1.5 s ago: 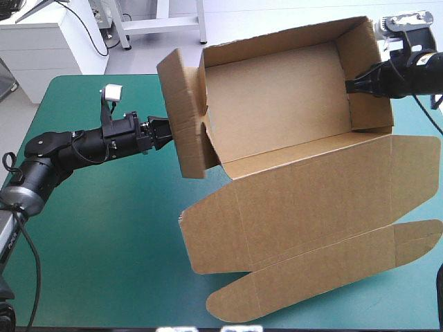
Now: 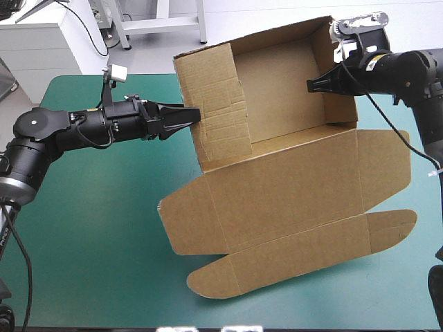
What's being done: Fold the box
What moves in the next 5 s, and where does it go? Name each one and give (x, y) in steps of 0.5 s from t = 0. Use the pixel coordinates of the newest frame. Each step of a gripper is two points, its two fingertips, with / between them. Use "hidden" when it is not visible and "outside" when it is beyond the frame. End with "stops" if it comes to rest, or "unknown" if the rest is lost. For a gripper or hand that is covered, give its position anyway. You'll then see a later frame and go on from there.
brown cardboard box: (283, 161) (268, 152) (266, 154) (266, 193) (261, 210) (254, 216) (251, 219) (248, 221) (246, 223) stops
left gripper: (199, 111)/(199, 118) (192, 119)/(182, 121) (187, 118)/(178, 119) (191, 141)/(184, 142) (191, 153)/(184, 154) (188, 160)/(181, 159) (180, 156)/(170, 155) (170, 149)/(157, 149) (160, 142)/(144, 142) (132, 203)/(119, 201) (113, 265)/(103, 260)
right gripper: (325, 87)/(334, 86) (320, 85)/(330, 84) (320, 89)/(330, 88) (313, 118)/(321, 117) (305, 134)/(313, 133) (297, 144)/(305, 142) (293, 143)/(302, 141) (289, 141)/(302, 138) (285, 138)/(301, 135) (284, 138)/(300, 135) (283, 146)/(300, 143)

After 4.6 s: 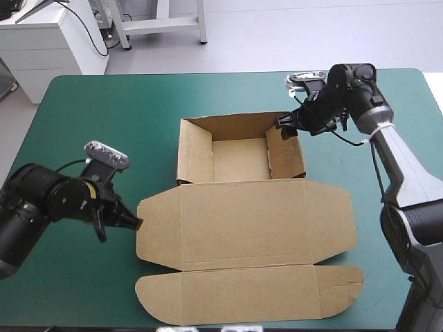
brown cardboard box: (246, 223) (246, 223) (256, 224) (335, 197) (375, 186) (382, 188) stops
left gripper: (125, 219)/(113, 217) (110, 274)/(100, 268) (105, 276)/(97, 267) (105, 275)/(97, 266) (104, 274)/(97, 265) (103, 273)/(96, 264) (106, 271)/(98, 260) (110, 269)/(101, 254) (113, 267)/(104, 252) (115, 268)/(107, 253) (118, 276)/(110, 261)
right gripper: (284, 138)/(300, 135) (283, 148)/(300, 145) (293, 149)/(301, 147) (382, 130)/(390, 129) (435, 124)/(439, 125) (440, 117)/(442, 120) (426, 100)/(438, 105) (401, 118)/(415, 117) (371, 184)/(379, 172) (350, 246)/(353, 225) (361, 296)/(361, 268)

